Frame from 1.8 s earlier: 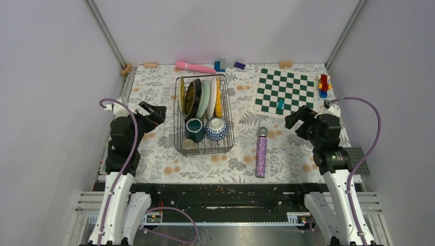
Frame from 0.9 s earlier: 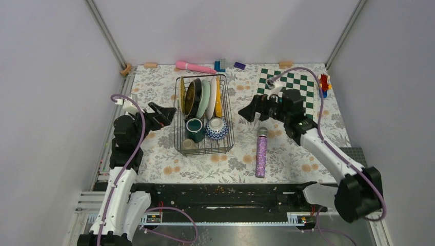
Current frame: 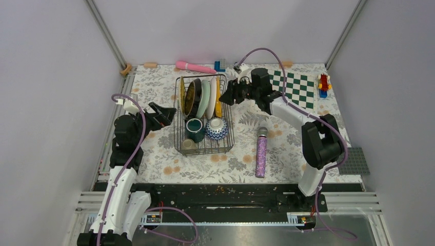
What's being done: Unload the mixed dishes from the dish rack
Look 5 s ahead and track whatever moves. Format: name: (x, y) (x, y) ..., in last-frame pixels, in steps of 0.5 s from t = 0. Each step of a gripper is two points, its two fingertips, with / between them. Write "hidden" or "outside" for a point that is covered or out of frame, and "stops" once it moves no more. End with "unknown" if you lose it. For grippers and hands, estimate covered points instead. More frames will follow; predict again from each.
orange polka-dot plate: (218, 97) (218, 97) (218, 97) (218, 97) (220, 97) (222, 96) (223, 96) (224, 93) (225, 88) (234, 86) (241, 93)
robot's right gripper: (219, 100)/(225, 96) (217, 100)/(222, 97) (214, 101)/(219, 98) (212, 98)/(219, 96) (213, 96)/(219, 95) (217, 95)/(221, 94) (218, 95)/(222, 95) (219, 92)/(224, 92) (222, 89)/(226, 88) (228, 84)/(233, 83) (234, 91)/(238, 88)

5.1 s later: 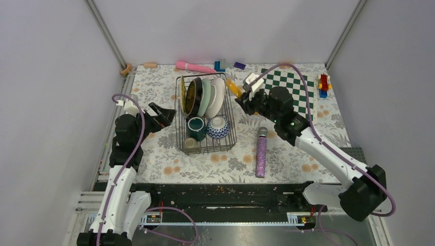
orange polka-dot plate: (243, 98) (235, 112) (233, 123) (231, 120) (232, 119) (225, 115) (191, 112) (160, 117) (144, 129) (147, 139) (149, 138)
robot's left gripper: (161, 116)/(175, 110) (186, 119)/(193, 111) (208, 125)/(214, 116) (219, 125)/(223, 119) (221, 121)/(223, 119) (215, 115)/(217, 113) (179, 106)/(181, 104) (147, 127)/(149, 124) (135, 138)/(137, 134) (141, 146)/(142, 142) (145, 145)/(145, 142)
robot's right gripper: (235, 98)/(239, 95) (233, 125)/(234, 119) (231, 140)/(230, 135) (228, 136)/(228, 131) (229, 137)/(228, 126) (229, 144)/(231, 124) (230, 151)/(234, 127) (224, 132)/(233, 108) (223, 114)/(240, 93) (239, 110)/(261, 100) (248, 113)/(271, 107)

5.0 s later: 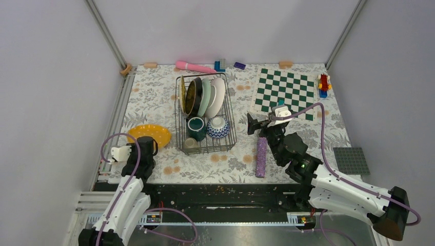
robot's left gripper: (144, 145)/(145, 142) (146, 151)/(146, 145) (149, 157)/(149, 148) (149, 161)/(149, 143) (140, 163)/(141, 142) (151, 124)/(163, 111) (153, 120)/(168, 109) stops
robot's right gripper: (248, 113)/(271, 107) (252, 112)/(275, 108) (253, 112)/(276, 108) (252, 113)/(275, 109) (252, 115)/(274, 110) (241, 105)/(261, 103) (226, 97)/(239, 101) (218, 91)/(227, 95) (217, 90)/(224, 93) (217, 92)/(222, 95) (215, 93)/(216, 93)

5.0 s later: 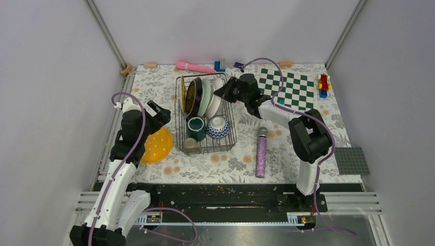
white plate with green and red rim: (214, 97) (215, 95) (219, 90) (228, 87) (231, 98) (231, 125) (228, 141) (226, 146) (226, 142) (223, 135) (223, 135)
robot's left gripper: (153, 121)/(169, 111) (153, 122)/(168, 111) (152, 121)/(167, 111) (151, 122)/(166, 111) (163, 123)/(176, 113) (184, 128)/(192, 118) (198, 138)/(204, 128) (209, 144)/(210, 143) (210, 140)/(210, 140) (207, 131)/(207, 131) (207, 131)/(207, 131)
robot's right gripper: (215, 93)/(216, 93) (215, 91)/(216, 92) (217, 84)/(218, 84) (229, 88)/(230, 88) (236, 101)/(237, 100) (243, 142)/(242, 140) (240, 154)/(239, 152) (240, 157)/(239, 156) (245, 163)/(237, 148) (241, 151)/(242, 125) (235, 126)/(249, 120)

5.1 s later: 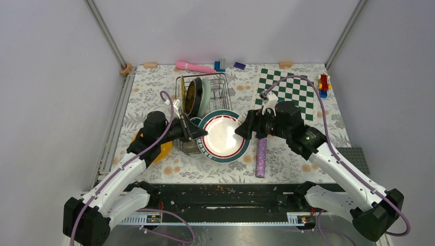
white plate with green and red rim: (223, 136) (224, 138) (223, 137) (238, 125) (274, 113) (287, 135) (287, 140) (287, 145) stops
purple glitter microphone: (261, 152) (261, 152) (261, 152) (261, 152) (260, 152) (252, 152) (238, 152) stops
robot's left gripper: (207, 132)/(207, 132) (208, 134)/(208, 134) (201, 134)/(211, 133) (163, 136)/(178, 128) (152, 141)/(168, 130) (157, 137)/(173, 127) (157, 137)/(173, 126) (161, 135)/(177, 125) (166, 129)/(183, 120) (168, 129)/(184, 121) (166, 133)/(183, 125)
robot's right gripper: (235, 131)/(247, 127) (240, 137)/(240, 137) (239, 135)/(240, 135) (235, 124)/(235, 124) (288, 121)/(288, 121) (295, 146)/(295, 147) (295, 150)/(297, 154) (295, 152)/(304, 169) (298, 138)/(309, 153) (255, 115)/(268, 121) (217, 91)/(227, 96)

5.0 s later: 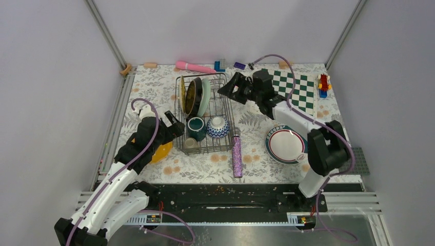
pale green plate: (204, 98) (204, 98) (204, 98) (203, 98) (205, 96) (208, 92) (219, 89) (246, 115) (274, 133) (290, 139) (293, 139)
robot's right gripper: (218, 91)/(228, 96) (206, 89)/(212, 92) (203, 92)/(207, 95) (202, 92)/(204, 93) (204, 89)/(205, 90) (211, 82)/(212, 83) (220, 79)/(221, 79) (247, 109)/(248, 108) (269, 124)/(270, 124) (282, 127)/(284, 127) (283, 128)/(285, 127)

